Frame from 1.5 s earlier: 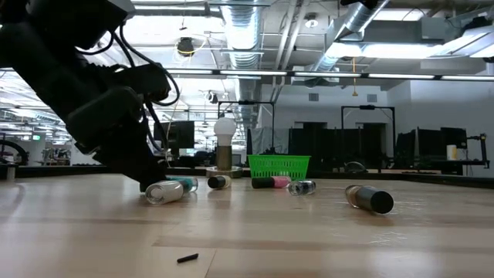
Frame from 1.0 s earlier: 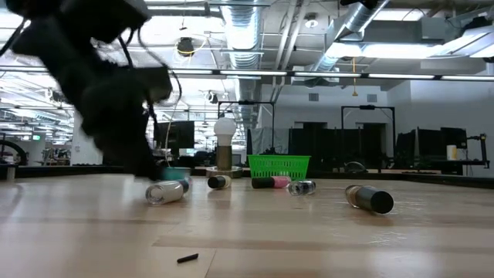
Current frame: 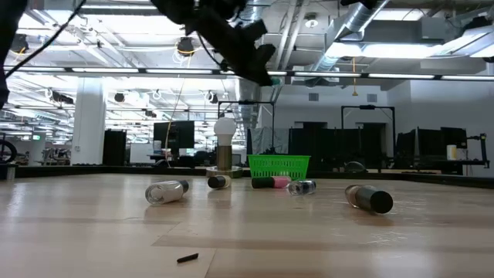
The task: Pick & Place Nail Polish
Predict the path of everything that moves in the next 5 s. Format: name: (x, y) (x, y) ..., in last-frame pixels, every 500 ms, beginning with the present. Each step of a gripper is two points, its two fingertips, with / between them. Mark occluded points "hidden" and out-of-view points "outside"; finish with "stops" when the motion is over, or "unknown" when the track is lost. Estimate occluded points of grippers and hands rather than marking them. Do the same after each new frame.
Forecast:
teal nail polish bottle: (269, 81) (274, 101) (279, 121) (283, 141) (283, 163) (283, 174) stops
robot's left gripper: (266, 85)/(269, 85) (276, 121)/(278, 121) (279, 137)/(281, 138) (280, 137)/(282, 139) (281, 123)/(285, 127) (241, 60)/(250, 51) (195, 118)/(178, 115) (193, 152)/(157, 148) (196, 167)/(155, 168) (179, 190)/(134, 191) (168, 209)/(141, 209)

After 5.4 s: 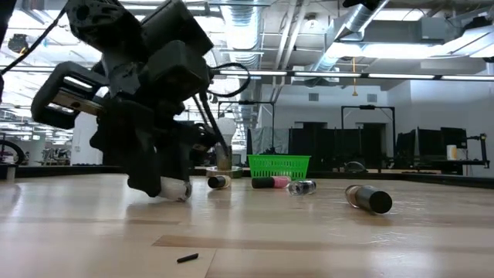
white nail polish bottle: (161, 187) hidden hidden hidden (259, 119) (263, 134) (266, 131) hidden hidden hidden hidden
robot's left gripper: (179, 194)/(159, 191) (244, 103)/(244, 101) (268, 100)/(270, 101) (292, 114)/(298, 116) (289, 116)/(297, 116) (286, 131)/(294, 130) (288, 133)/(297, 132) (304, 124)/(310, 123) (292, 137)/(297, 137) (289, 138)/(293, 139) (286, 152)/(289, 153)

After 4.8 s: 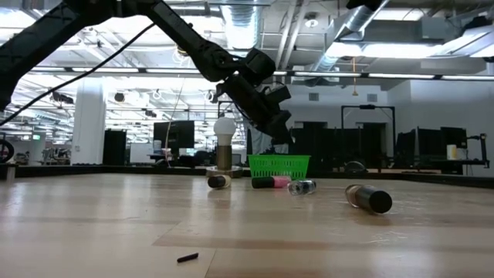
pale yellow nail polish bottle: (219, 182) (219, 182) (219, 182) (219, 182) (219, 182) (219, 182) (225, 181) (226, 178) (228, 133) (233, 93) (247, 89)
robot's left gripper: (289, 141)/(293, 143) (284, 155)/(288, 157) (283, 154)/(289, 157) (278, 83)/(288, 80) (228, 102)/(250, 97) (209, 158)/(234, 153) (203, 196)/(225, 197) (208, 194)/(213, 195) (224, 136)/(228, 136) (223, 90)/(225, 90) (240, 91)/(242, 91)

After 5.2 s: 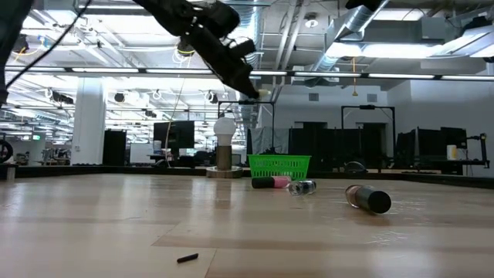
pale yellow nail polish bottle: (260, 93) (275, 121) (283, 138) (284, 143) (284, 157) (284, 167) (284, 167) (284, 167) hidden hidden hidden
pink nail polish bottle: (272, 182) (272, 182) (272, 182) (272, 182) (272, 182) (272, 182) (272, 182) (272, 182) (271, 182) (266, 178) (258, 171)
robot's left gripper: (255, 96)/(256, 97) (271, 122)/(272, 123) (278, 141)/(279, 142) (279, 145)/(279, 146) (278, 145)/(278, 147) (284, 85)/(285, 86) outside outside (148, 54)/(148, 54) (139, 56)/(139, 56) (125, 52)/(125, 52)
robot's right gripper: outside/(347, 8) outside/(347, 8) outside/(347, 8) outside/(347, 8) outside/(347, 8) (345, 11)/(342, 19) (295, 35)/(290, 43) (282, 133)/(270, 136) (280, 184)/(269, 184) (279, 197)/(273, 196) (268, 186)/(264, 186)

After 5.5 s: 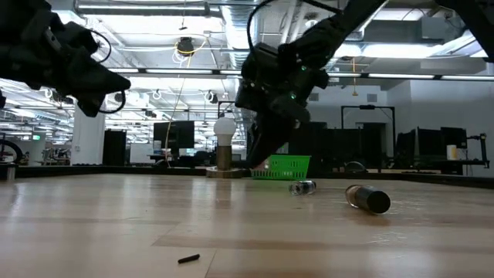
pink nail polish bottle: (251, 164) (258, 121) (269, 124) (277, 157) (278, 170) stops
clear nail polish bottle: (302, 188) (302, 188) (302, 188) (302, 188) (302, 188) (302, 188) (302, 188) (301, 188) (301, 188) (289, 186) (260, 140)
robot's right gripper: (250, 165)/(247, 166) (249, 108)/(248, 111) (270, 120)/(271, 122) (277, 145)/(278, 146) (282, 139)/(284, 143) (300, 100)/(285, 110) (315, 141)/(288, 142) (316, 176)/(290, 173) (322, 204)/(304, 202) (311, 200)/(305, 199) (265, 149)/(262, 150)

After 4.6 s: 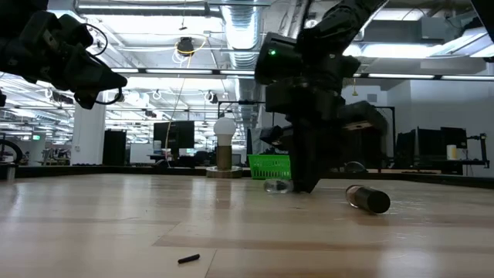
clear nail polish bottle: (286, 186) (253, 129) (278, 129) (281, 149) (278, 166) stops
bronze nail polish bottle: (368, 198) (368, 198) (368, 198) (368, 198) (368, 198) (368, 198) (364, 198) (346, 196) (344, 197) (357, 198) (338, 195)
robot's left gripper: (125, 84)/(125, 84) (126, 84)/(126, 84) (126, 82)/(126, 82) (126, 81)/(126, 81) (126, 80)/(126, 80) (122, 75)/(122, 75) (111, 65)/(111, 65) (98, 52)/(98, 52) (97, 53)/(97, 53) (98, 51)/(98, 51) (94, 48)/(94, 48)
robot's right gripper: (302, 193)/(297, 192) (265, 136)/(264, 136) (285, 131)/(285, 130) (292, 147)/(292, 146) (294, 150)/(293, 150) (319, 122)/(324, 126) (322, 94)/(357, 108) (324, 198)/(383, 208) (327, 180)/(374, 189) (351, 137)/(368, 153) (334, 170)/(367, 178)

